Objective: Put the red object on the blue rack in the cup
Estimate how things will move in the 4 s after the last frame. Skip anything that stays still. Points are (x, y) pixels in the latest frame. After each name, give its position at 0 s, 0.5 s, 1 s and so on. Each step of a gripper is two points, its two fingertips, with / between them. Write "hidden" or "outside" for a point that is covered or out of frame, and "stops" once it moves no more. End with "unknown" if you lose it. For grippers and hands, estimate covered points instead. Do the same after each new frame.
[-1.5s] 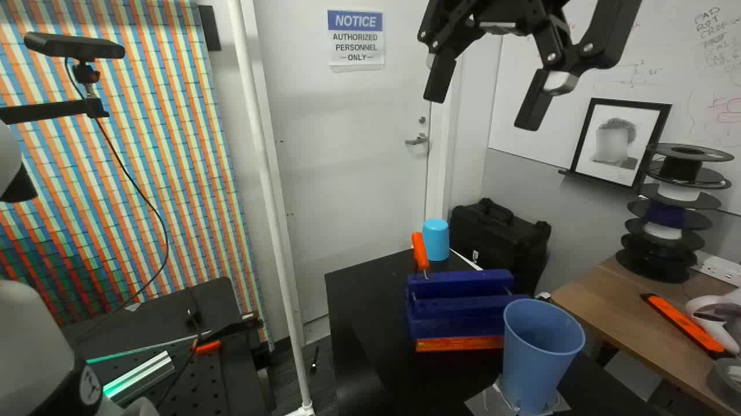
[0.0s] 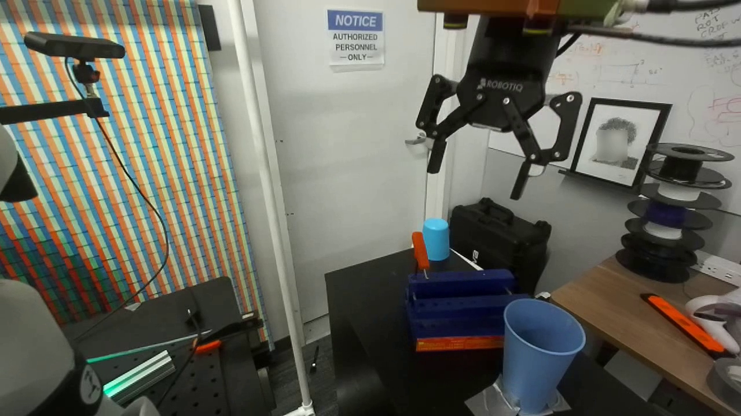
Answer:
red-handled tool: (421, 258) (421, 258) (421, 258) (421, 257) (422, 246) (426, 233) (474, 194) (521, 182) (555, 267)
gripper: (516, 198)/(438, 175) (478, 255)/(411, 235) (465, 272)/(407, 266) (453, 266)/(406, 264) (433, 260)/(417, 260) (425, 243)/(415, 243) (431, 192)/(419, 193) (547, 187)/(529, 190) (566, 286)/(548, 284)

